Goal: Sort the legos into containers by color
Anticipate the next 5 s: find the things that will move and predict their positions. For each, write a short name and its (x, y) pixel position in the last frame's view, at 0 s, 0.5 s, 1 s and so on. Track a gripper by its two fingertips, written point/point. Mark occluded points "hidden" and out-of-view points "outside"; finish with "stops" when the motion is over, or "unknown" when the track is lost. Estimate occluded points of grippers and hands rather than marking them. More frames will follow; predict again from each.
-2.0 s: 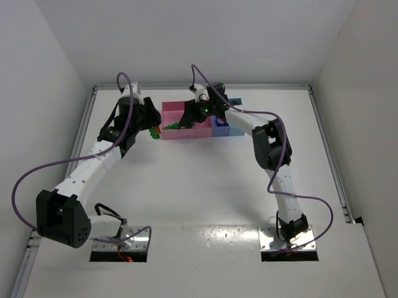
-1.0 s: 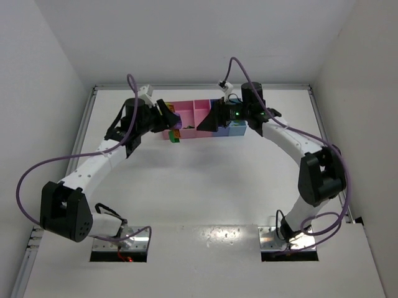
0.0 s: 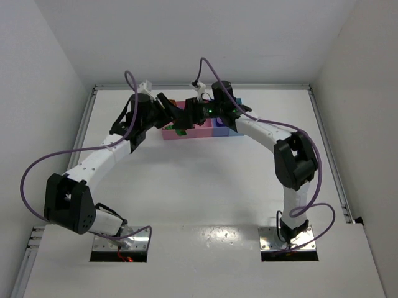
green lego brick: (180, 132) (183, 133) (206, 138) (221, 148) (221, 147) (221, 147) (220, 149) (220, 151) (227, 146) (238, 159) (245, 174)
long brown lego plate: hidden hidden (204, 130) (218, 138) (219, 137) (219, 137) (218, 139) (217, 141) (225, 136) (233, 152) (238, 171)
short brown lego plate: (174, 106) (175, 107) (197, 112) (210, 121) (211, 120) (211, 119) (210, 121) (209, 124) (217, 117) (224, 136) (226, 158)
rounded purple lego: hidden hidden hidden hidden hidden (213, 130) (211, 132) (211, 134) (219, 128) (229, 143) (232, 162)
purple lego with tan face: hidden (180, 118) (201, 120) (215, 130) (216, 129) (216, 129) (215, 131) (215, 133) (222, 127) (229, 145) (232, 165)
lime lego brick: hidden hidden (192, 109) (203, 120) (203, 119) (203, 118) (203, 120) (202, 122) (202, 125) (200, 128) (197, 132)
small lime lego piece: hidden hidden (189, 111) (200, 122) (199, 121) (199, 120) (199, 122) (199, 124) (199, 126) (197, 128) (194, 131)
robot's left gripper: (172, 116)/(182, 110) (174, 117)/(183, 111) (174, 112)/(190, 110) (197, 118)/(199, 125) (198, 121)/(200, 127) (200, 123)/(201, 129) (205, 129)/(204, 133) (204, 125)/(204, 129) (203, 127)/(203, 129) (200, 131)/(201, 133) (195, 135)/(198, 138)
robot's right gripper: (173, 126)/(181, 123) (176, 129)/(179, 127) (204, 132)/(206, 130) (215, 145)/(214, 143) (215, 143)/(214, 141) (215, 144)/(214, 142) (214, 146)/(212, 143) (214, 150)/(213, 148) (221, 142)/(220, 140) (236, 179)/(237, 176) (237, 177)/(243, 166)

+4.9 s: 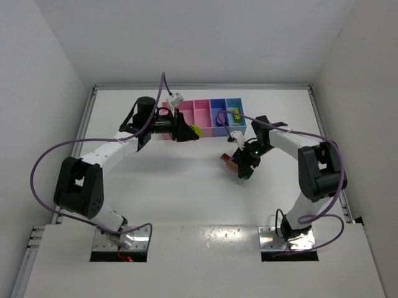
lime lego brick: (197, 130) (197, 139) (201, 147) (204, 145) (205, 145) (207, 146) (227, 130) (236, 118) (234, 122) stops
small lime lego piece: (194, 130) (194, 138) (197, 146) (201, 145) (202, 145) (203, 144) (200, 146) hidden hidden hidden hidden
robot's left gripper: (196, 133)/(199, 136) (196, 143)/(198, 146) (201, 150)/(201, 154) (204, 148)/(204, 152) (205, 148)/(205, 151) (206, 148)/(206, 152) (203, 150)/(205, 154) (200, 134)/(203, 137) (208, 112)/(213, 115) (228, 111)/(232, 113) (237, 110)/(242, 112)
robot's right gripper: (239, 177)/(243, 169) (226, 155)/(228, 144) (215, 142)/(212, 135) (208, 145)/(204, 138) (204, 146)/(202, 140) (205, 144)/(205, 141) (229, 131)/(230, 128) (235, 113)/(239, 110) (230, 116)/(242, 109) (254, 113)/(270, 107) (257, 132)/(273, 127)

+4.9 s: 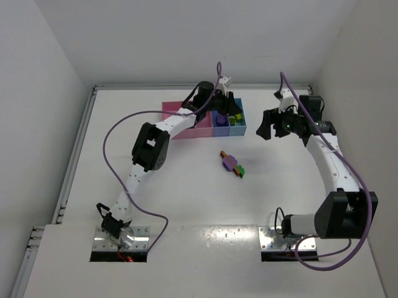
long brown lego plate: (236, 170) (236, 170) (236, 170) (236, 170) (236, 169) (233, 162) (231, 156) hidden hidden hidden (228, 174)
short brown lego plate: (225, 156) (225, 156) (225, 156) (225, 156) (224, 156) (219, 153) (212, 151) (206, 155) (202, 156) (207, 167) (212, 172)
rounded purple lego: (227, 165) (227, 165) (227, 165) (227, 165) (227, 165) (224, 160) (219, 157) (214, 160) (211, 161) (216, 171) (220, 177)
purple lego with tan face: (232, 161) (232, 161) (232, 161) (232, 161) (231, 161) (227, 155) (224, 150) hidden hidden hidden (221, 99)
robot's left gripper: (238, 109)/(242, 111) (234, 109)/(241, 112) (195, 85)/(205, 89) (185, 107)/(196, 109) (182, 109)/(192, 111) (196, 129)/(201, 132) (211, 141)/(212, 144) (215, 147)/(218, 152) (215, 152)/(217, 155) (218, 143)/(220, 146) (215, 105)/(220, 108)
robot's right gripper: (258, 132)/(273, 127) (251, 151)/(263, 142) (236, 174)/(246, 163) (235, 173)/(246, 164) (237, 172)/(241, 168) (239, 163)/(242, 158) (229, 161)/(230, 154) (225, 161)/(225, 153) (224, 158)/(224, 150) (227, 160)/(227, 153) (234, 176)/(233, 168)

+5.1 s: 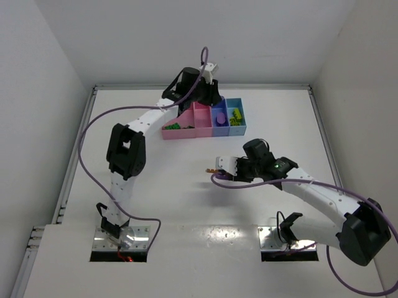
long brown lego plate: (228, 174) (230, 164) (228, 151) (217, 137) (218, 133) (219, 132) (225, 134) (233, 150) (237, 176) (238, 181) (238, 181)
short brown lego plate: (213, 171) (217, 159) (216, 143) (207, 121) (209, 116) (211, 113) (211, 119) (211, 133) (212, 152) (212, 158) (213, 157)
rounded purple lego: (221, 176) (224, 166) (221, 151) (210, 131) (211, 126) (212, 126) (211, 132) (209, 146) (207, 163) (207, 170) (207, 168)
purple lego with tan face: (221, 99) (222, 109) (221, 117) stops
robot's left gripper: (216, 98)/(221, 100) (213, 106)/(223, 109) (201, 112)/(215, 114) (195, 116)/(203, 117) (203, 123)/(210, 124) (208, 122)/(217, 124) (213, 122)/(218, 124) (207, 145)/(210, 147) (210, 159)/(211, 163) (210, 166)/(210, 168) (213, 162)/(212, 165)
robot's right gripper: (235, 175)/(235, 168) (238, 169)/(240, 162) (234, 157)/(238, 151) (218, 138)/(223, 135) (218, 135)/(223, 133) (218, 135)/(223, 132) (221, 137)/(226, 135) (242, 163)/(247, 160) (234, 175)/(240, 166) (217, 159)/(219, 150) (214, 157)/(215, 151)

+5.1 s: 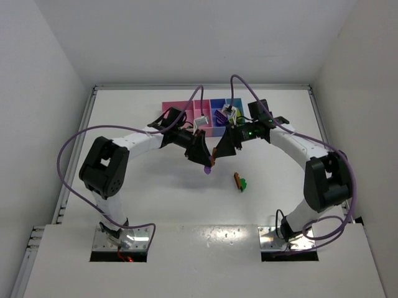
short brown lego plate: (213, 156) (215, 158) (223, 148) (228, 135) (226, 130) (222, 126) (216, 120) (204, 115) (205, 124) hidden hidden
rounded purple lego: (208, 168) (208, 165) (186, 149) (204, 111) hidden hidden hidden (220, 119) (220, 119) (220, 119) hidden
robot's left gripper: (213, 163)/(212, 165) (212, 161)/(212, 164) (188, 145)/(189, 147) (201, 101)/(206, 103) (221, 105)/(225, 106) (213, 100)/(226, 105) (164, 70)/(179, 73) (161, 101)/(175, 104) (184, 123)/(193, 132) (225, 150)/(223, 162) (238, 163)/(232, 173)
robot's right gripper: (213, 155)/(214, 151) (214, 152)/(215, 150) (224, 144)/(225, 142) (226, 126)/(227, 124) (242, 128)/(245, 126) (241, 128)/(243, 126) (209, 111)/(212, 108) (201, 110)/(205, 107) (206, 112)/(215, 105) (268, 127)/(282, 123) (279, 141)/(293, 138)

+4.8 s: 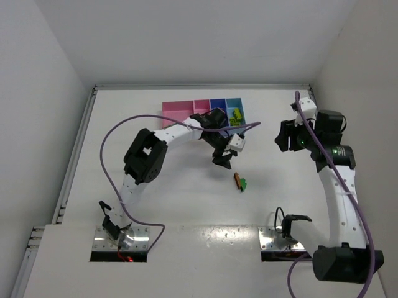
green lego brick: (243, 184) (243, 184) (244, 186) (244, 186) (245, 187) (231, 184) (234, 149) (236, 141) (235, 137) (229, 122) (219, 96)
long brown lego plate: (238, 181) (238, 181) (238, 183) (238, 184) (239, 185) (225, 185) (229, 154) (231, 147) (230, 143) (233, 146) (202, 123)
robot's left gripper: (236, 156)/(231, 169) (235, 171)/(228, 180) (238, 175)/(229, 184) (240, 173)/(234, 181) (240, 183)/(235, 188) (226, 187)/(225, 189) (225, 147)/(225, 150) (227, 145)/(227, 148) (229, 139)/(229, 142) (229, 145)/(230, 148) (198, 123)/(200, 125)
robot's right gripper: (276, 139)/(289, 136) (285, 141)/(299, 139) (288, 142)/(302, 141) (288, 142)/(302, 141) (288, 144)/(302, 142) (277, 150)/(289, 148) (253, 142)/(256, 141) (238, 136)/(240, 133) (235, 139)/(235, 138) (231, 124)/(231, 124) (220, 97)/(222, 97)

